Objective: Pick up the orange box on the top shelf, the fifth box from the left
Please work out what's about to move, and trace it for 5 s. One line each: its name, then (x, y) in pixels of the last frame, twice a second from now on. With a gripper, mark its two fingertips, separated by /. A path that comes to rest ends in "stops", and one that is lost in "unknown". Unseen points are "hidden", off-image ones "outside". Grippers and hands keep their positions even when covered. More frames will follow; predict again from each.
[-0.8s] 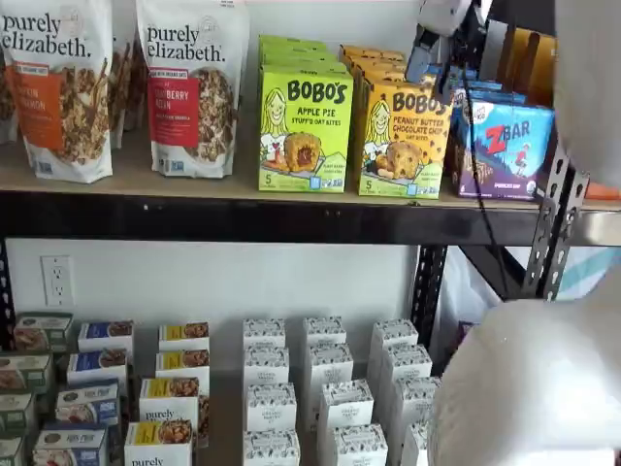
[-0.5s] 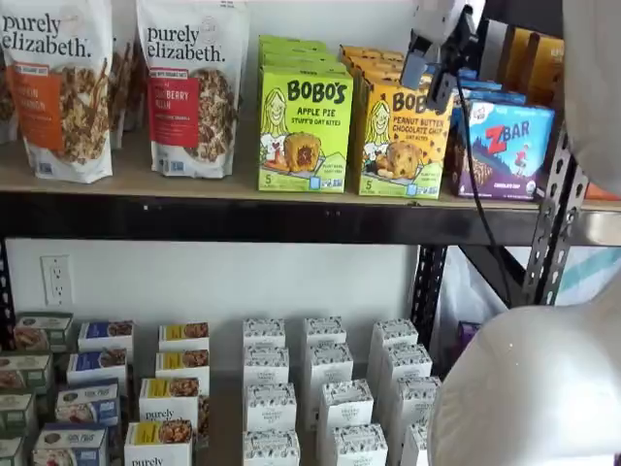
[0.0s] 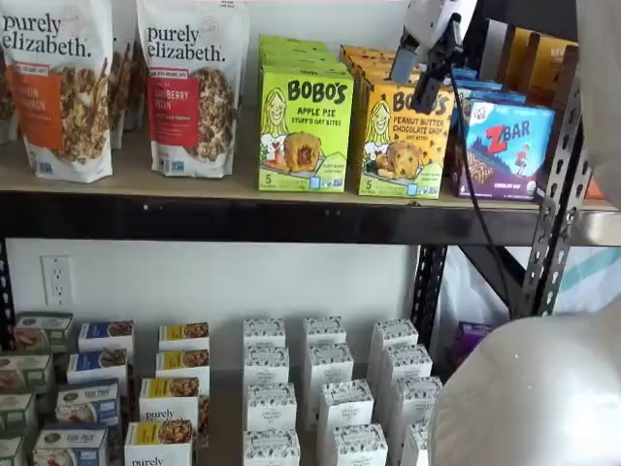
robot gripper: (420, 111)/(397, 83) (416, 95)/(399, 63) (429, 85)/(409, 58) (426, 91)/(406, 64) (423, 97)/(402, 69) (421, 110)/(402, 81) (423, 122)/(404, 93) (425, 131)/(406, 101) (425, 132)/(406, 102) (424, 132)/(408, 105) (422, 132)/(410, 112)

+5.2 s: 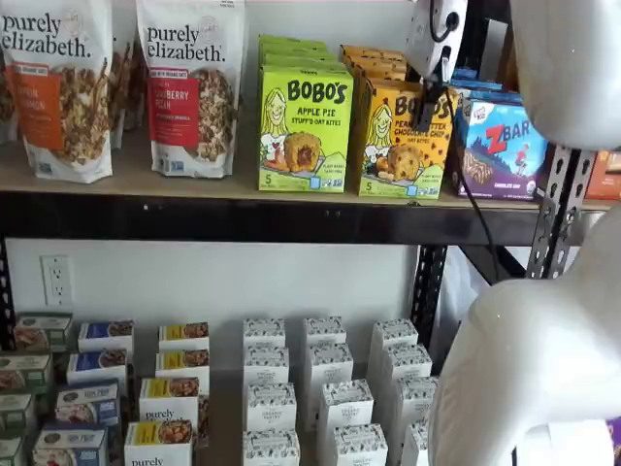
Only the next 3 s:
orange Bobo's peanut butter chocolate chip box: (405, 138) (404, 137) (402, 136) (405, 132) (412, 122) (422, 118) (432, 125)
robot gripper: (420, 132)/(411, 116) (420, 131)/(412, 117) (417, 129)/(410, 115) (419, 125)/(411, 111) (426, 114)/(418, 101) (438, 108)/(429, 96) (449, 115)/(440, 101)

